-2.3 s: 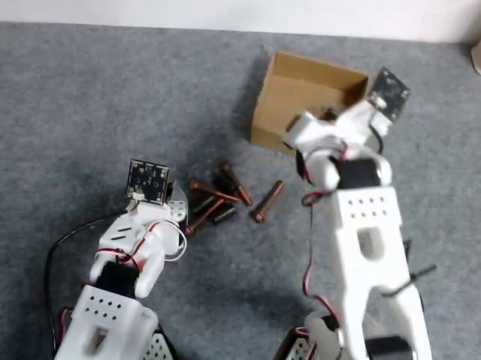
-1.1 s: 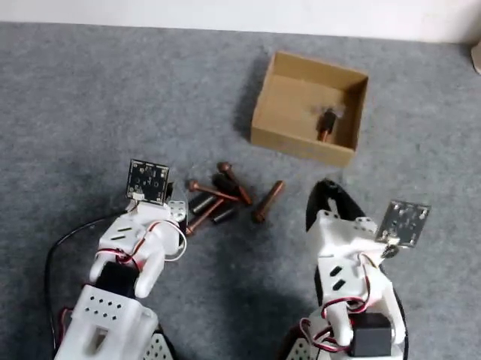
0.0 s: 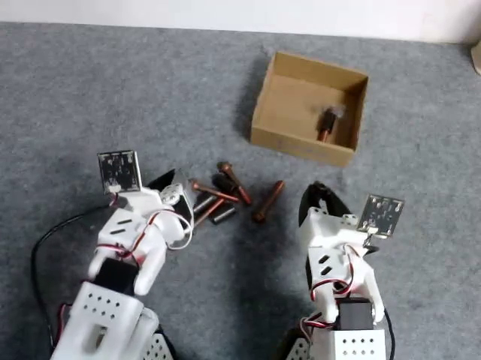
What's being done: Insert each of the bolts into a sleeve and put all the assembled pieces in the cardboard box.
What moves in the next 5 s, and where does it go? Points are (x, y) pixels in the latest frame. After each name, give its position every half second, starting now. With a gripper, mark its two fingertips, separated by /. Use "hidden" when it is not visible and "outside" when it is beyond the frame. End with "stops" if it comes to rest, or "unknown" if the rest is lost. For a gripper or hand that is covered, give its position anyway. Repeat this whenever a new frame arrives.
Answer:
copper bolt: (213, 191) (213, 191) (213, 191) (213, 191) (213, 191) (213, 191) (212, 191) (210, 193) (205, 199) (201, 204) (196, 191)
copper bolt: (204, 217) (204, 217) (204, 217) (204, 217) (203, 217) (203, 217) (202, 218) (196, 223) (187, 231) stops
black sleeve: (202, 202) hidden hidden hidden hidden (200, 203) (200, 203) (197, 205) (191, 209) (187, 210) hidden
black sleeve: (223, 214) (223, 214) (223, 214) (223, 214) (223, 214) (223, 214) (223, 214) (216, 220) (201, 234) (200, 238) (204, 233)
left gripper: (174, 169)/(180, 170) (188, 180)/(203, 187) (193, 186)/(210, 186) (196, 193)/(214, 188) (197, 197)/(215, 190) (198, 198)/(216, 193) (199, 197)/(216, 195) (199, 197)/(214, 196) (198, 198)/(209, 197) (194, 198)/(205, 199) (190, 182)/(201, 183)

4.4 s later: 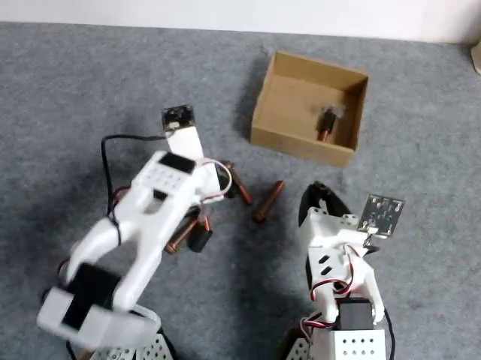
copper bolt: (202, 207) (197, 193) (187, 177) (170, 155) (168, 144) (191, 153) (207, 162) (215, 172) (217, 175) (211, 164) (213, 175)
black sleeve: (317, 189) (317, 189) (305, 185) (275, 174) (239, 183) (213, 199) (213, 199) hidden hidden hidden hidden
left gripper: (195, 201)/(206, 202) (191, 185)/(202, 186) (179, 167)/(193, 167) (157, 145)/(177, 143) (150, 134)/(173, 131) (175, 141)/(201, 140) (195, 149)/(217, 151) (206, 159)/(225, 162) (210, 162)/(228, 165) (201, 151)/(221, 153) (207, 162)/(224, 165)
right gripper: (310, 187)/(323, 184) (310, 187)/(323, 184) (298, 183)/(311, 180) (266, 174)/(280, 169) (230, 185)/(243, 176) (205, 202)/(219, 191) (206, 201)/(220, 190) (213, 196)/(227, 186) (213, 196)/(228, 186) (204, 204)/(218, 193) (205, 203)/(219, 193)

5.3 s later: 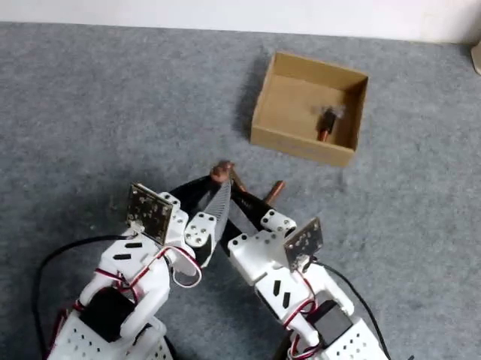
copper bolt: (218, 188) (217, 193) (219, 195) (222, 196) (237, 190) (267, 178) (285, 170) (284, 151) (289, 112) (299, 97) (306, 111)
black sleeve: hidden hidden hidden hidden (237, 189) (268, 176) (286, 168) (285, 149) (289, 109) (295, 86) hidden
left gripper: (213, 176)/(229, 179) (212, 180)/(229, 184) (204, 174)/(218, 179) (194, 164)/(201, 168) (166, 149)/(170, 152) (143, 141)/(147, 142) (148, 158)/(153, 160) (166, 184)/(172, 186) stops
right gripper: (211, 197)/(226, 187) (211, 198)/(226, 188) (212, 198)/(228, 188) (215, 197)/(231, 187) (229, 189)/(245, 179) (260, 174)/(277, 167) (277, 165)/(295, 160) (275, 147)/(294, 142) (279, 108)/(297, 103) (290, 93)/(308, 90) (300, 110)/(316, 109)

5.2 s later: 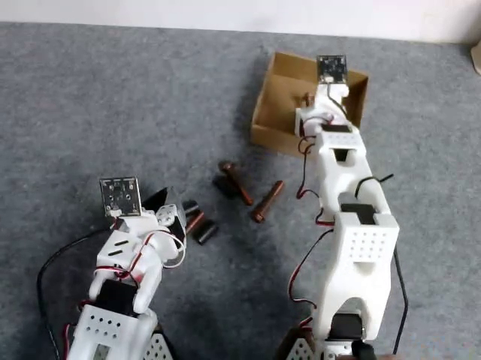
copper bolt: (309, 115) hidden hidden hidden hidden (343, 132) stops
black sleeve: (185, 209) (185, 209) (185, 209) (185, 209) (185, 209) (185, 209) (185, 209) (184, 208) (182, 205) (178, 200) (180, 201)
left gripper: (167, 187)/(172, 187) (167, 187)/(172, 187) (167, 187)/(172, 187) (167, 187)/(172, 187) (163, 187)/(168, 186) (151, 186)/(156, 185) (138, 185)/(143, 183) (130, 184)/(135, 182) stops
right gripper: (303, 115)/(319, 115) (304, 119)/(330, 118) (318, 86)/(342, 86) (316, 118)/(342, 117) (273, 182)/(298, 175) (218, 213)/(240, 197) (199, 211)/(221, 194) (188, 208)/(209, 190) (187, 203)/(208, 187) (195, 196)/(221, 180) (210, 193)/(225, 182)

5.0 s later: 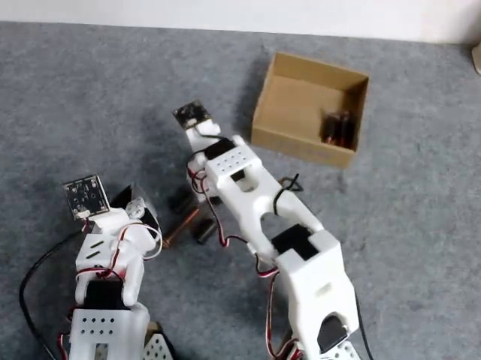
copper bolt: hidden hidden (236, 182) (236, 182) (236, 182) (236, 182) (235, 182) (234, 184) (235, 180) (229, 145) (205, 160)
black sleeve: hidden hidden hidden (302, 197) (308, 212) (310, 215) (309, 216) (308, 217) (305, 213) (292, 196) (267, 201)
left gripper: (130, 184)/(135, 182) (133, 179)/(138, 177) (155, 170)/(160, 169) (191, 171)/(200, 170) (215, 178)/(233, 177) (223, 184)/(243, 181) (225, 181)/(241, 178) (228, 178)/(239, 177) (230, 170)/(241, 171) (225, 135)/(237, 135) (200, 149)/(214, 150)
right gripper: (210, 193)/(225, 182) (231, 181)/(247, 171) (273, 181)/(288, 176) (293, 195)/(309, 192) (300, 209)/(316, 206) (301, 212)/(318, 209) (301, 213)/(318, 210) (300, 214)/(316, 211) (297, 211)/(314, 208) (283, 195)/(300, 190) (259, 199)/(275, 192)

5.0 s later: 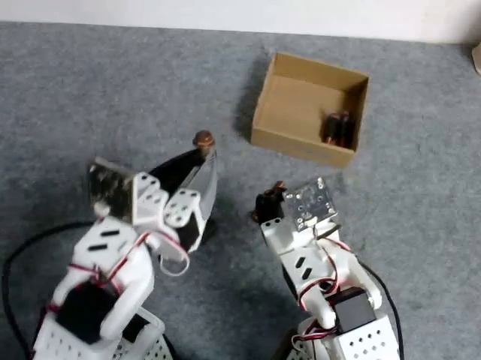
copper bolt: (205, 160) (220, 174) (238, 182) (244, 188) (245, 190) (247, 193) (248, 193) (253, 199) (260, 207) (268, 214) (270, 211)
black sleeve: (267, 201) (260, 200) (259, 203) (260, 206) (260, 209) (259, 212) (260, 212) (262, 210) (265, 211) (268, 212) (270, 209)
left gripper: (200, 149)/(214, 150) (210, 161)/(229, 161) (227, 169)/(246, 170) (233, 175)/(251, 176) (235, 178)/(253, 179) (236, 180)/(255, 182) (237, 183)/(256, 183) (242, 190)/(261, 190) (244, 192)/(273, 200) (246, 192)/(286, 209) (237, 184)/(276, 196)
right gripper: (259, 199)/(275, 192) (251, 199)/(267, 190) (250, 203)/(266, 194) (251, 207)/(266, 198) (251, 210)/(266, 201) (250, 213)/(265, 204) (251, 214)/(267, 205) (254, 212)/(269, 204) (256, 211)/(271, 202) (258, 211)/(274, 200) (260, 209)/(277, 200)

